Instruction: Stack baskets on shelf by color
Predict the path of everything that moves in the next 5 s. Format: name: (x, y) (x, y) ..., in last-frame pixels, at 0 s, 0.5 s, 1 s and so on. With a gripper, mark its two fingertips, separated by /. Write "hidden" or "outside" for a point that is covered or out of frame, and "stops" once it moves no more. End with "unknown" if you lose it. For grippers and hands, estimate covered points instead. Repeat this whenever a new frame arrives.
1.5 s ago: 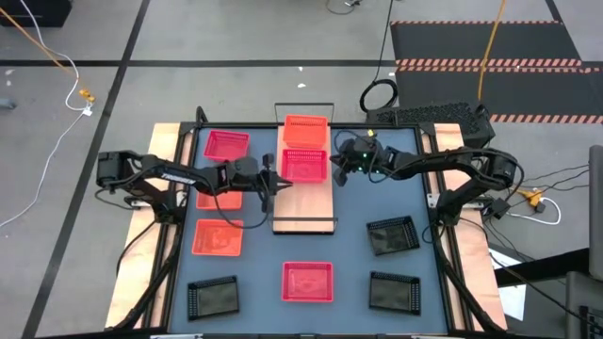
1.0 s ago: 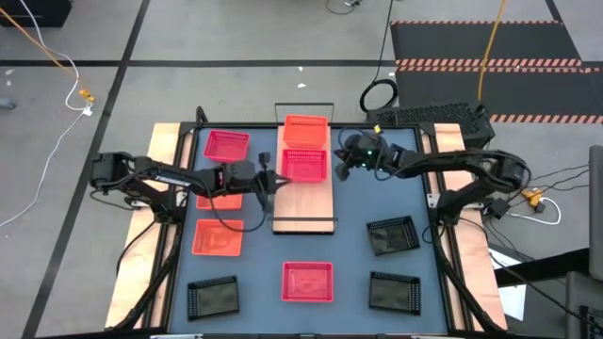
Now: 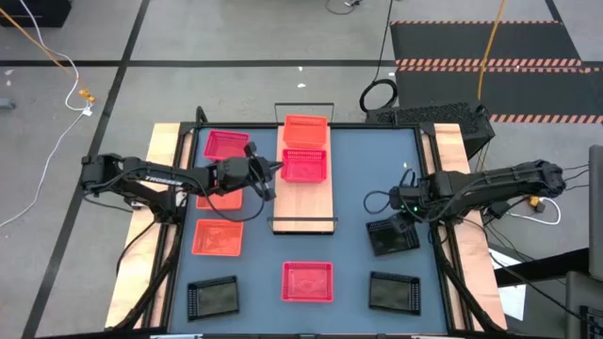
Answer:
black plastic basket: (393, 235) (393, 235) (393, 235) (393, 235) (390, 233) (375, 194) (340, 169) (315, 182) (312, 189) (311, 190) (309, 198)
robot's left gripper: (283, 164)/(283, 165) (283, 164)/(283, 166) (283, 164)/(283, 166) (283, 164)/(283, 166) (283, 164)/(283, 166) (282, 163)/(283, 165) (272, 148)/(273, 149) stops
robot's right gripper: (404, 225)/(411, 221) (414, 240)/(418, 233) (406, 251)/(405, 244) (401, 257)/(399, 249) (394, 251)/(394, 250) (386, 205)/(386, 205) (338, 180)/(338, 180) (318, 195)/(318, 195) (315, 204)/(315, 204) (316, 206)/(316, 206) (313, 213)/(313, 212)

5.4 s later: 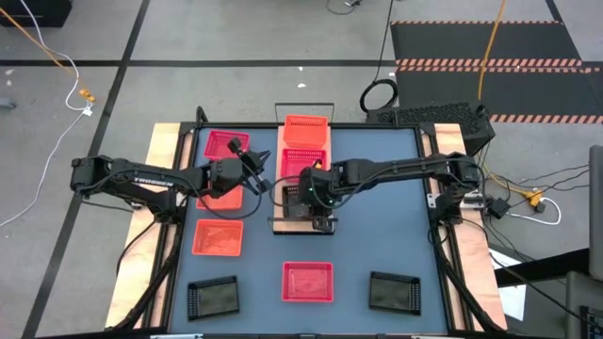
robot's left gripper: (269, 152)/(270, 153) (268, 158)/(269, 159) (273, 167)/(273, 169) (270, 163)/(271, 164) (270, 179)/(270, 181) (272, 190)/(272, 191) (277, 185)/(278, 186) (270, 188)/(270, 190) (276, 185)/(276, 187) (276, 175)/(277, 176) (272, 165)/(273, 167)
robot's right gripper: (310, 215)/(310, 209) (333, 191)/(333, 185) (333, 201)/(333, 199) (326, 204)/(326, 203) (340, 186)/(340, 185) (340, 193)/(341, 192) (338, 191)/(338, 190) (338, 191)/(339, 190) (338, 191)/(338, 190) (344, 208)/(344, 207) (354, 234)/(353, 233)

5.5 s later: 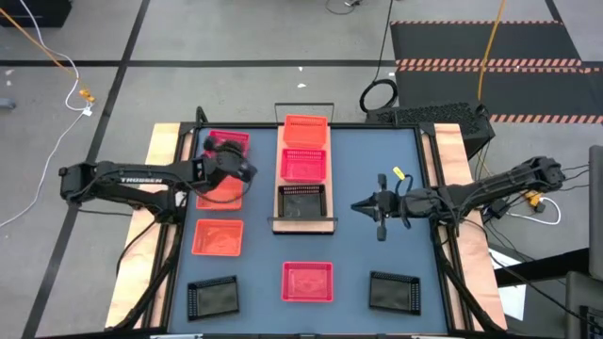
orange plastic basket: (220, 193) (220, 193) (220, 193) (220, 193) (220, 193) (220, 193) (219, 193) (218, 195) (220, 188) (246, 151) (290, 123)
robot's left gripper: (243, 145)/(244, 146) (249, 161)/(250, 162) (242, 187)/(243, 188) (219, 221)/(220, 222) (214, 200)/(218, 204) (192, 184)/(198, 186) (196, 180)/(201, 182) (197, 186)/(202, 188) (203, 176)/(204, 177) (218, 127)/(219, 127) (272, 111)/(272, 111)
robot's right gripper: (351, 205)/(351, 204) (344, 215)/(344, 207) (344, 197)/(347, 185) (346, 190)/(349, 178) (342, 181)/(346, 169) (341, 176)/(345, 164) (340, 178)/(344, 166) (340, 178)/(344, 166) (340, 178)/(344, 166) (340, 154)/(345, 144) (319, 137)/(325, 128)

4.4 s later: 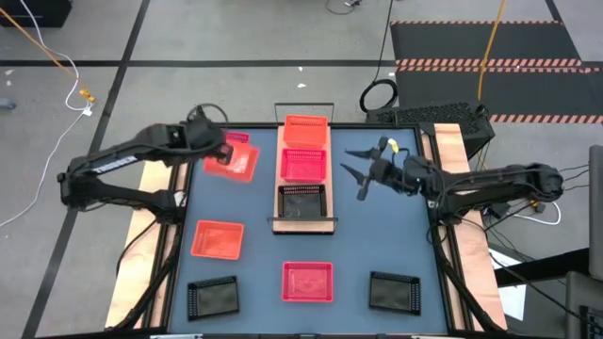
orange plastic basket: (232, 160) (284, 126) (299, 120) (310, 116) (308, 110) (297, 106) (288, 103) (292, 111) (303, 123) (306, 125) (307, 128)
robot's left gripper: (213, 141)/(213, 141) (261, 111)/(262, 111) (278, 112)/(279, 112) (268, 104)/(275, 108) (241, 100)/(251, 106) (223, 104)/(233, 108) (212, 91)/(223, 94) (202, 84)/(213, 86) (208, 78)/(219, 81) stops
robot's right gripper: (341, 162)/(345, 151) (325, 141)/(330, 131) (322, 125)/(328, 117) (333, 110)/(333, 110) (328, 97)/(329, 97) (328, 106)/(329, 106) (307, 100)/(308, 100) (305, 93)/(305, 93) (327, 115)/(327, 115) (329, 126)/(329, 126) (327, 125)/(327, 125)

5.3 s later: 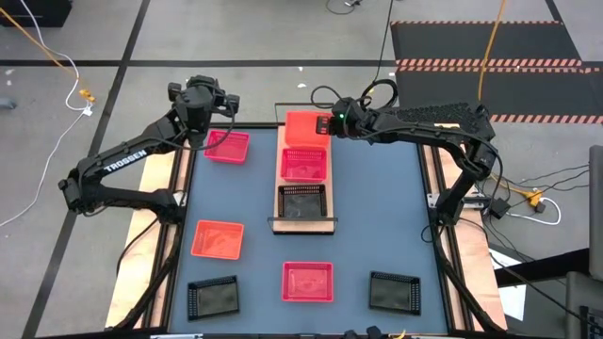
robot's left gripper: (205, 78)/(216, 80) (205, 78)/(216, 81) (205, 79)/(216, 81) (205, 78)/(216, 80) (205, 78)/(216, 80) (205, 77)/(216, 79) (235, 95)/(244, 100) (238, 88)/(247, 94) stops
robot's right gripper: (326, 125)/(328, 125) (326, 119)/(332, 118) (325, 115)/(330, 113) (314, 115)/(316, 114) (319, 116)/(321, 115) (321, 116)/(323, 115) (332, 131)/(334, 129) (331, 130)/(333, 129) (327, 126)/(328, 125) (341, 124)/(343, 123) (345, 152)/(346, 150)

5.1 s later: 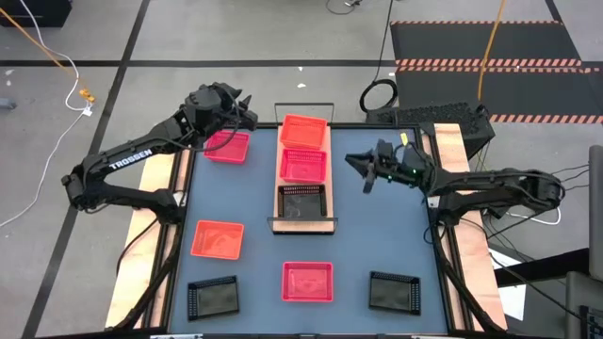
pink plastic basket: (226, 146) (226, 146) (226, 146) (226, 146) (226, 146) (227, 146) (230, 147) (232, 147) (233, 146) (239, 149) (239, 149)
robot's left gripper: (242, 91)/(251, 96) (267, 117)/(274, 125) (229, 156)/(238, 160) (225, 150)/(234, 155) (239, 140)/(247, 143) (242, 150)/(245, 151) (233, 134)/(235, 135) (209, 130)/(216, 132) (210, 138)/(216, 140) (211, 132)/(218, 134) (221, 135)/(227, 137)
robot's right gripper: (345, 157)/(346, 155) (343, 159)/(343, 156) (342, 153)/(344, 141) (339, 145)/(342, 133) (338, 138)/(342, 127) (342, 127)/(349, 117) stops

